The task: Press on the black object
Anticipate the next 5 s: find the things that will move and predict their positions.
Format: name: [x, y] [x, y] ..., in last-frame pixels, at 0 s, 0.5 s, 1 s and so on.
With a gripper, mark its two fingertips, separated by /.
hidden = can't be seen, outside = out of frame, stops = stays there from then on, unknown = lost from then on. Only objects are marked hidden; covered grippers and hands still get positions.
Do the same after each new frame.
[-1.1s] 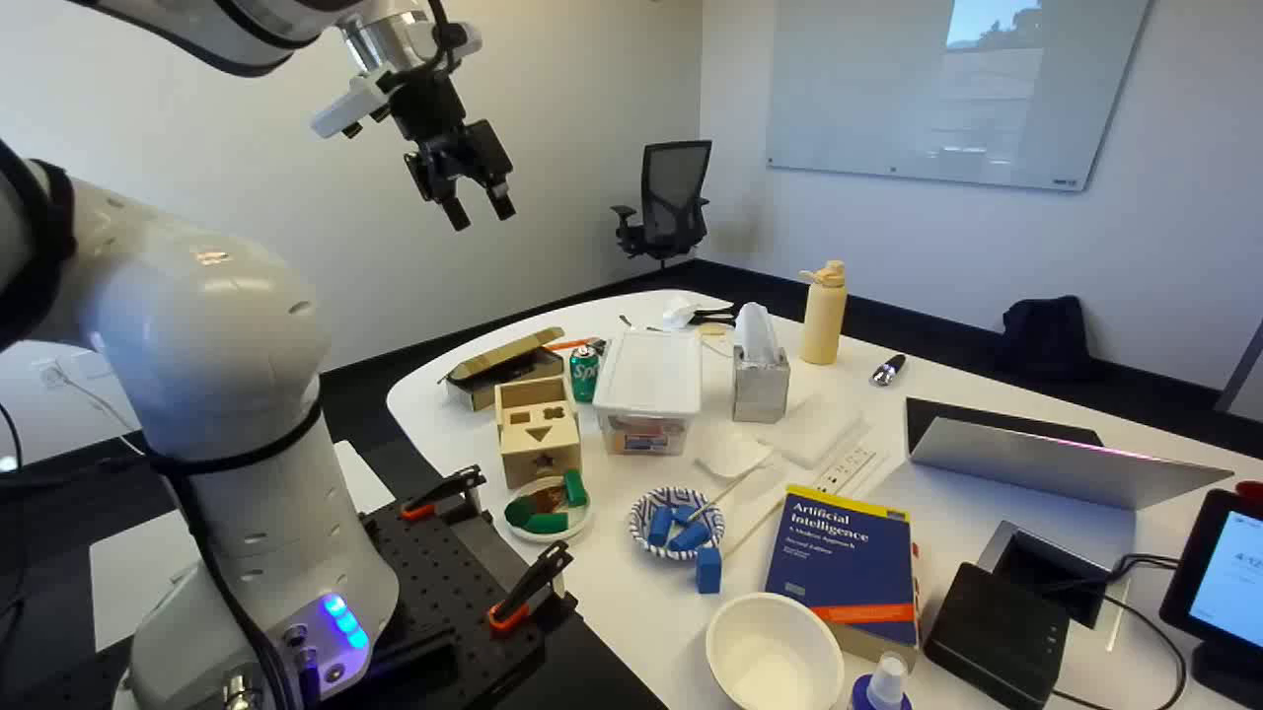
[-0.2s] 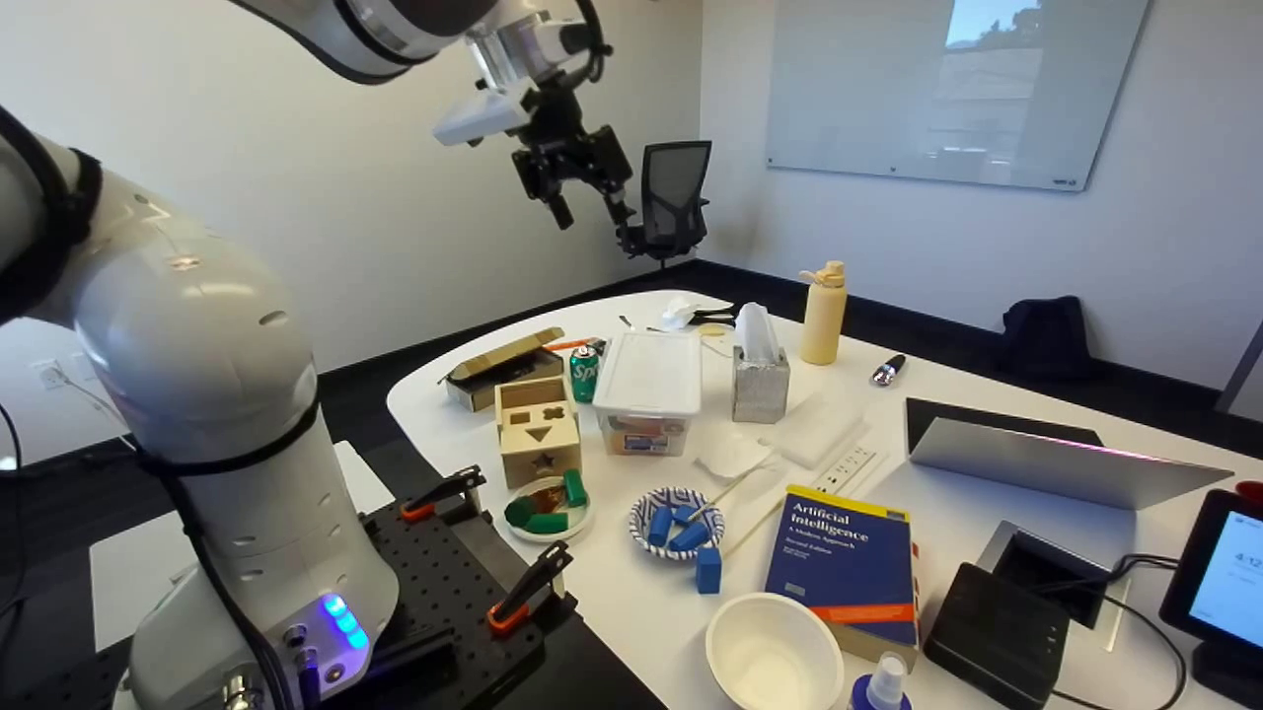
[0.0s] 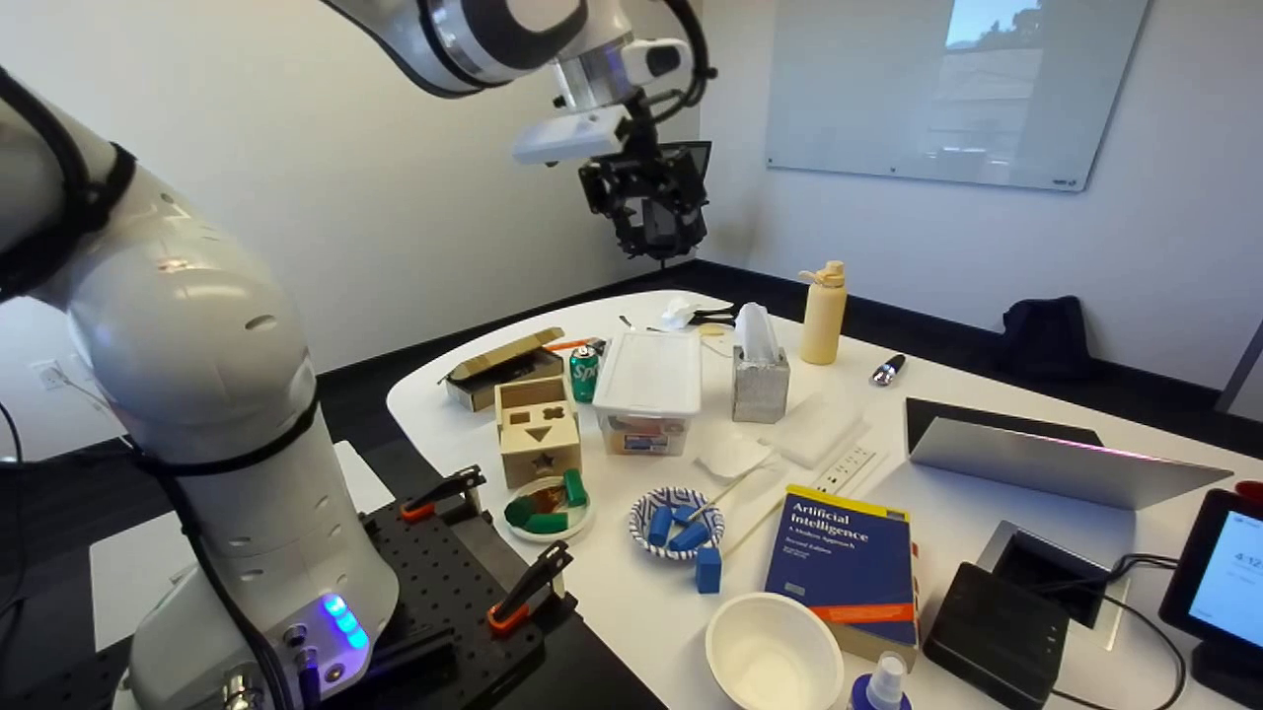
gripper: [687, 238]/[629, 239] [816, 304]/[751, 294] [911, 376]/[840, 357] [997, 504]/[927, 477] [995, 565]/[971, 553] [985, 565]/[984, 565] [992, 571]/[991, 570] [988, 570]/[988, 570] [977, 565]/[976, 565] [957, 587]/[957, 587] [948, 592]/[948, 591]

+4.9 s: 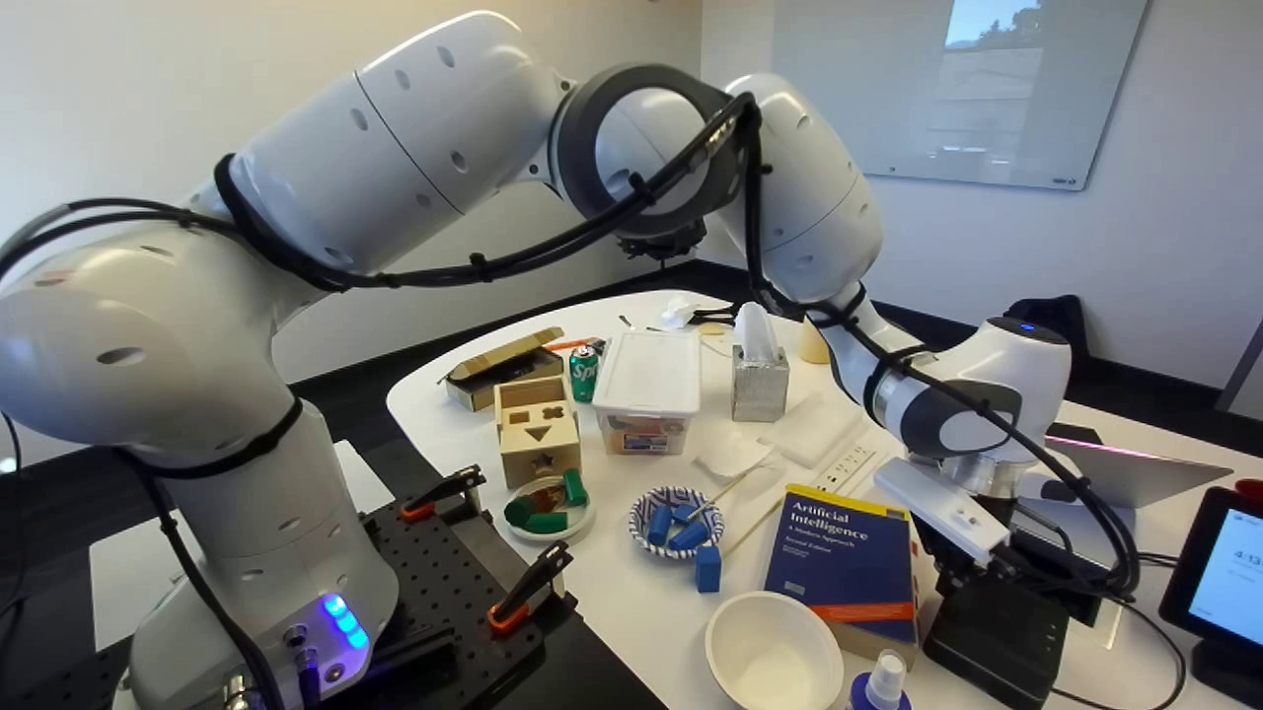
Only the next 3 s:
gripper: [947, 592]/[947, 592] [957, 589]/[956, 588] [956, 595]/[955, 594] [954, 597]/[954, 597] [959, 592]/[959, 592] [965, 549]/[953, 540] [949, 516]/[905, 481]

